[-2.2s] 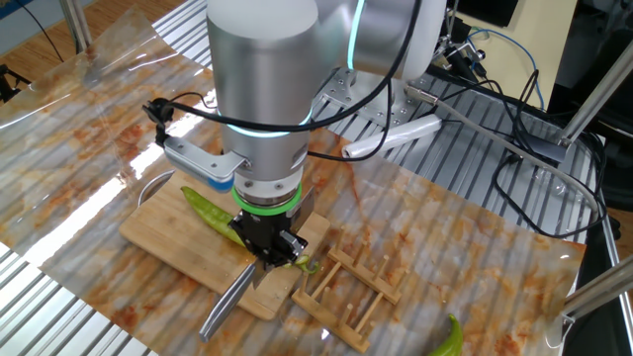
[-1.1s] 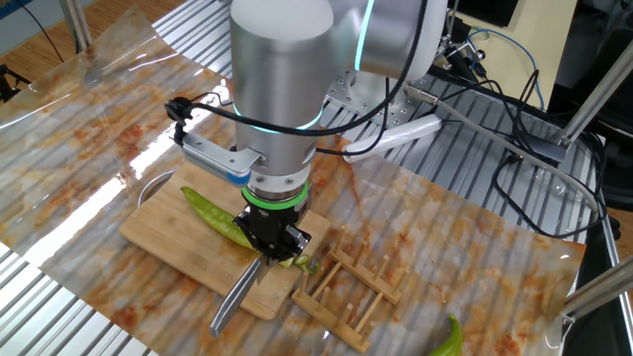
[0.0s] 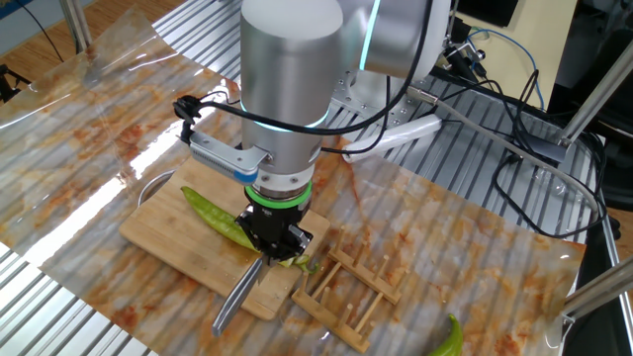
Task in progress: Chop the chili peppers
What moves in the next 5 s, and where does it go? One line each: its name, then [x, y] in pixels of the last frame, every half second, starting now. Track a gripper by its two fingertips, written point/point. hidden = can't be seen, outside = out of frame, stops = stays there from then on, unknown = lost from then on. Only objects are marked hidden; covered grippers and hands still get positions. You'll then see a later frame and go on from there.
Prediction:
steel cleaver: [266, 260] [266, 262] [267, 274] [269, 274] [271, 270] [271, 273] [271, 274] [272, 271] [273, 270] [274, 267] [277, 266]
gripper: [271, 263]/[271, 263] [273, 273]/[272, 272] [272, 281]/[272, 281] [273, 280]/[272, 280] [273, 279]/[273, 279] [275, 274]/[275, 274] [274, 282]/[273, 282] [276, 278]/[276, 278] [277, 275]/[276, 274] [277, 274]/[277, 274] [281, 272]/[281, 271]

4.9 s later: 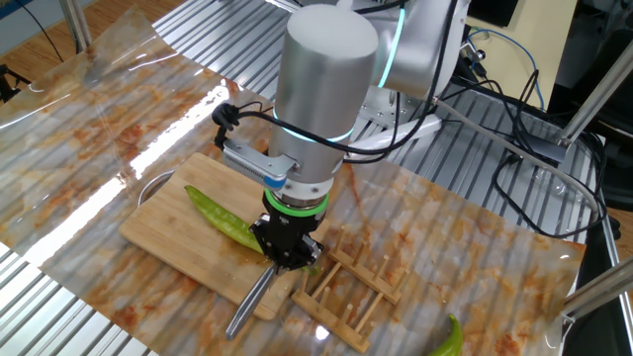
steel cleaver: [276, 266] [280, 265] [280, 264] [279, 264] [278, 261] [276, 258] [274, 256] [271, 253] stops
gripper: [279, 273]/[279, 272] [282, 272]/[282, 272] [281, 275]/[280, 274] [284, 269]/[283, 269] [282, 267]/[282, 266] [280, 266]/[280, 265] [279, 263]/[278, 263] [276, 261]/[275, 261] [274, 261]/[274, 261] stops

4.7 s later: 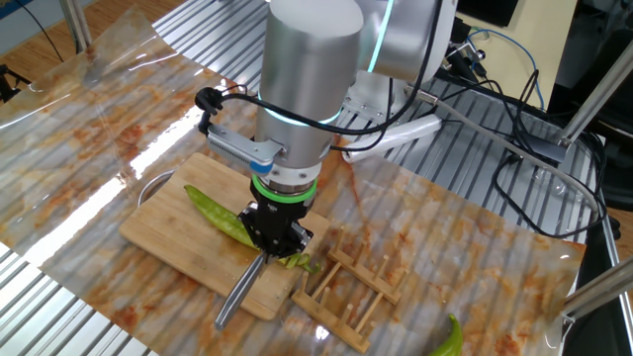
steel cleaver: [266, 253] [269, 255] [270, 267] [270, 263] [269, 264] [270, 262] [271, 260] [267, 265] stops
gripper: [269, 261]/[269, 261] [271, 261]/[270, 261] [272, 274]/[271, 274] [272, 271]/[271, 271] [269, 276]/[269, 276] [272, 273]/[272, 273] [271, 273]/[270, 273] [269, 275]/[269, 275] stops

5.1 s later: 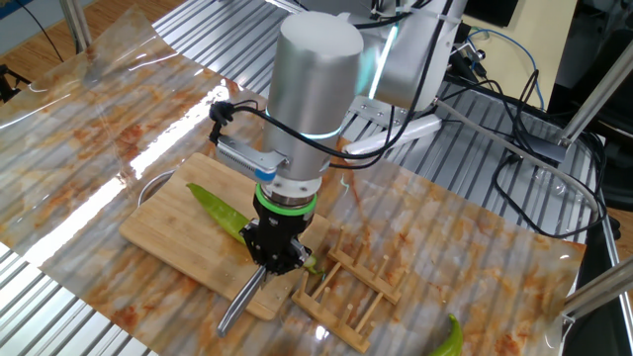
steel cleaver: [267, 265] [269, 263] [271, 262] [270, 262] [266, 263] [263, 263] [262, 258] stops
gripper: [268, 279]/[267, 279] [270, 275]/[269, 274] [272, 275]/[271, 274] [270, 274]/[270, 273] [264, 282]/[264, 281] [263, 279]/[262, 278] [262, 273]/[261, 273] [262, 267]/[261, 267] [260, 264]/[259, 264] [260, 262]/[260, 262] [256, 272]/[256, 271]

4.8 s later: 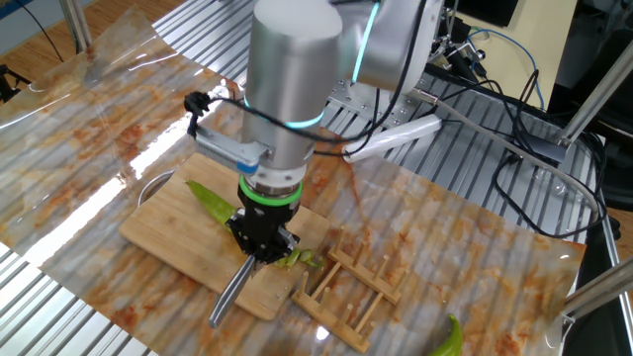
steel cleaver: [257, 255] [258, 258] [258, 258] [259, 254] [259, 251] [259, 248] [258, 243] [259, 242] [261, 260] stops

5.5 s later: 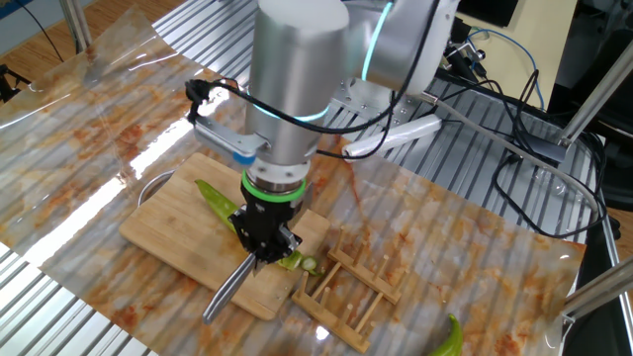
gripper: [259, 267]/[258, 266] [264, 257]/[263, 257] [266, 256]/[266, 256] [266, 272]/[266, 271] [263, 268]/[263, 268] [264, 273]/[264, 273] [265, 271]/[264, 271] [262, 270]/[262, 269] [260, 277]/[260, 277] [259, 271]/[258, 271] [261, 278]/[260, 277]

